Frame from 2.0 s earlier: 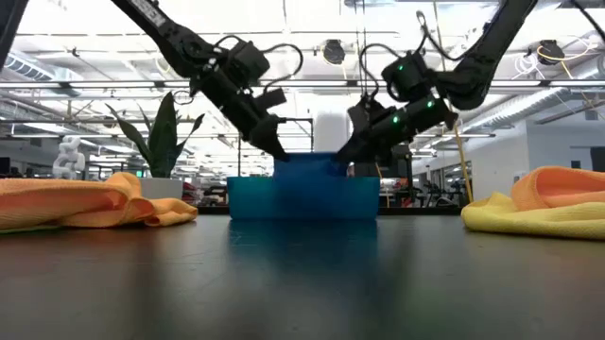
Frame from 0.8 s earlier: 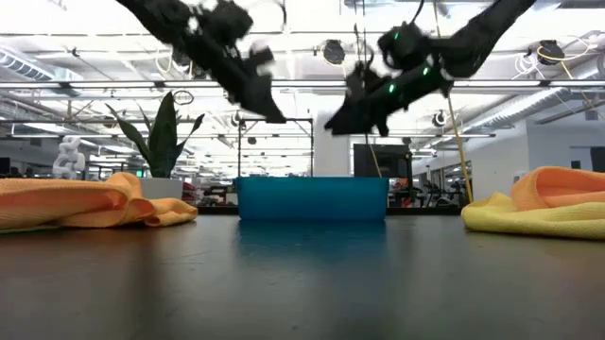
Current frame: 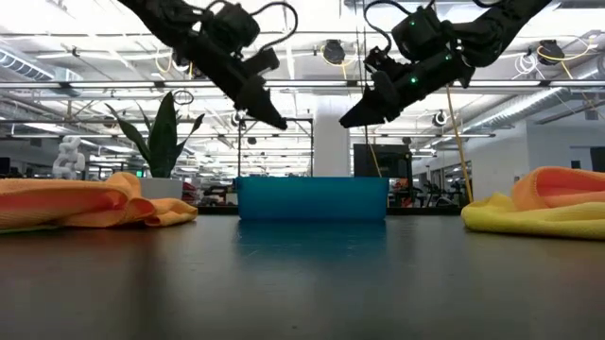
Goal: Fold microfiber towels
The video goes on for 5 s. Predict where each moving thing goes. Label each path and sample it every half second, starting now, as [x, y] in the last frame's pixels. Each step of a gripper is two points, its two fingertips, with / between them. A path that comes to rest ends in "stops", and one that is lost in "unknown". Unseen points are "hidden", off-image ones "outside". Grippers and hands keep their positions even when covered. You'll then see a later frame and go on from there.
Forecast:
blue microfiber towel: hidden hidden hidden hidden hidden hidden hidden [300, 122] [306, 155] [306, 176] [302, 193]
left gripper: [286, 129]/[284, 126] [285, 160]/[283, 158] [275, 179]/[273, 176] [267, 195]/[265, 191] [267, 195]/[266, 193] [273, 170]/[272, 168] [281, 105]/[280, 103] [284, 75]/[282, 73] [281, 119]/[279, 116] [280, 156]/[278, 155] [281, 178]/[278, 176]
right gripper: [339, 121]/[345, 127] [325, 155]/[330, 157] [323, 172]/[328, 175] [321, 187]/[327, 189] [326, 189]/[330, 191] [331, 166]/[333, 168] [335, 108]/[336, 109] [341, 78]/[343, 80] [346, 116]/[347, 118] [344, 153]/[346, 155] [343, 175]/[347, 177]

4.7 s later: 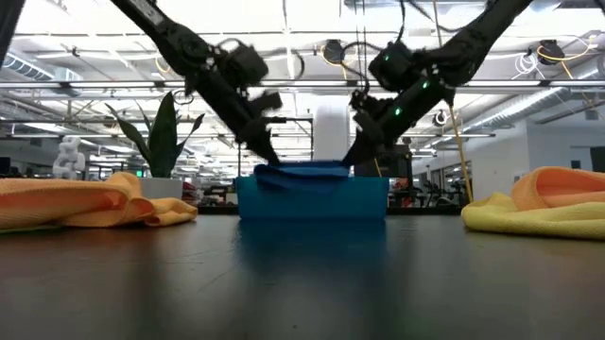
blue microfiber towel: [302, 178] [301, 204] [301, 210] stops
left gripper: [280, 166]/[278, 164] [281, 186]/[278, 183] [282, 158]/[278, 155] [283, 100]/[282, 94] [270, 113]/[271, 105] [230, 119]/[233, 112] [184, 119]/[190, 112] [117, 134]/[124, 128] outside outside outside
right gripper: [342, 163]/[344, 165] [344, 183]/[350, 185] [341, 164]/[348, 165] [346, 98]/[350, 104] [369, 90]/[373, 97] [378, 92]/[382, 98] [383, 92]/[386, 98] [386, 92]/[388, 98] [384, 82]/[386, 89] stops

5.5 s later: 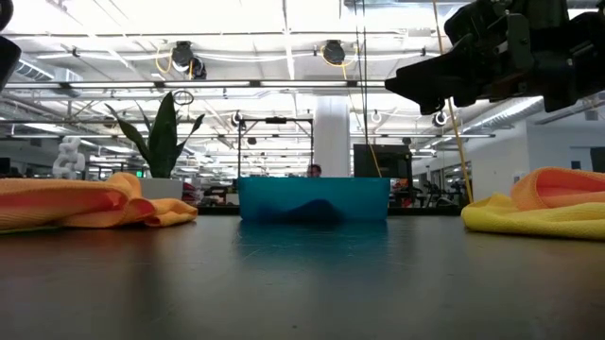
orange microfiber towel: [90, 202] [90, 203] [99, 142] [127, 129] [131, 127] [145, 125] [150, 125] [164, 112] [226, 112] [80, 215] [55, 156]
right gripper: [384, 82]/[386, 89] [384, 70]/[386, 76] [314, 66]/[316, 74] [236, 98]/[244, 113] [192, 108]/[206, 127] [205, 121]/[213, 144] [210, 139]/[213, 149] [244, 88]/[246, 92] outside outside [283, 0]/[286, 3]

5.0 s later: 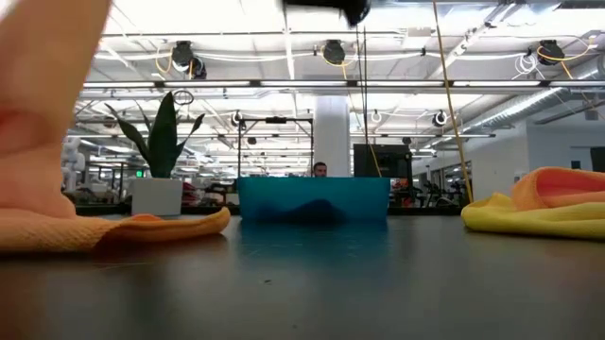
orange microfiber towel: [55, 156] [137, 151] [170, 159] [179, 159] [186, 159] [189, 160] [191, 161] [211, 148] [262, 124] [295, 118] [303, 119]
left gripper: outside outside outside outside [222, 9]/[228, 6] [215, 10]/[220, 7] [206, 13]/[212, 10] [168, 16]/[174, 12] [132, 13]/[139, 9] outside outside
right gripper: [283, 0]/[286, 3] [196, 90]/[225, 111] [212, 76]/[240, 92] [250, 131]/[263, 141] [279, 169]/[283, 174] [294, 180]/[299, 185] [307, 183]/[311, 188] [318, 90]/[321, 94] outside outside outside

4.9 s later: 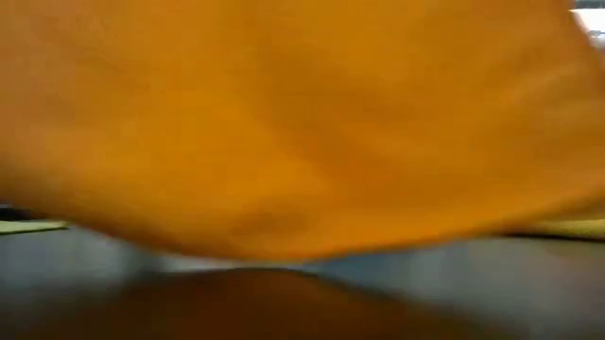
orange microfiber towel: [298, 118] [326, 123] [302, 142] [310, 151] [312, 175] [314, 179] [314, 177] [314, 177] [312, 187] [288, 214] [288, 214]
left gripper: outside outside outside [207, 41]/[213, 39] [212, 106]/[217, 104] [168, 143]/[174, 140] [154, 146]/[161, 144] [154, 126]/[161, 123] [130, 120]/[136, 118] [94, 154]/[123, 159] [176, 135]/[190, 138]
right gripper: outside outside outside [394, 21]/[397, 24] [390, 80]/[393, 84] [431, 96]/[435, 101] [461, 94]/[465, 100] [472, 110]/[476, 116] [510, 155]/[515, 162] [541, 85]/[573, 138] [471, 192]/[509, 194]

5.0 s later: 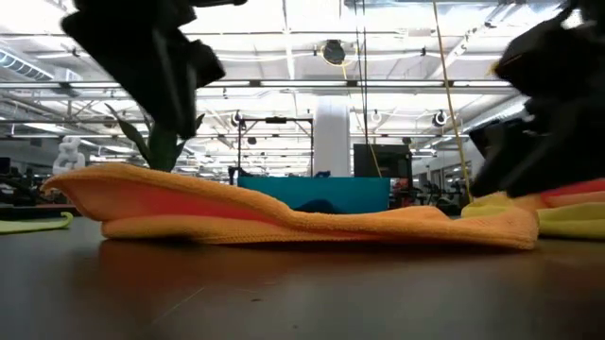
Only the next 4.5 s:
orange microfiber towel: [288, 214] [288, 214] [290, 215] [291, 215] [292, 214] [324, 202] [347, 193] [346, 191] [346, 188] [341, 177]
left gripper: [176, 135]/[190, 138] [288, 121]/[295, 116] [326, 169]/[331, 165] [355, 177]/[360, 172] [370, 162]/[378, 154] [382, 144]/[389, 136] [394, 122]/[399, 113] [397, 114]/[400, 107] [395, 113]/[397, 108] [383, 94]/[386, 90]
right gripper: [471, 192]/[509, 194] [420, 203]/[431, 212] [420, 206]/[430, 215] [424, 211]/[430, 217] [414, 196]/[418, 199] [398, 145]/[401, 148] [391, 114]/[394, 118] [390, 103]/[393, 108] [392, 89]/[402, 107] [409, 124]/[418, 133]

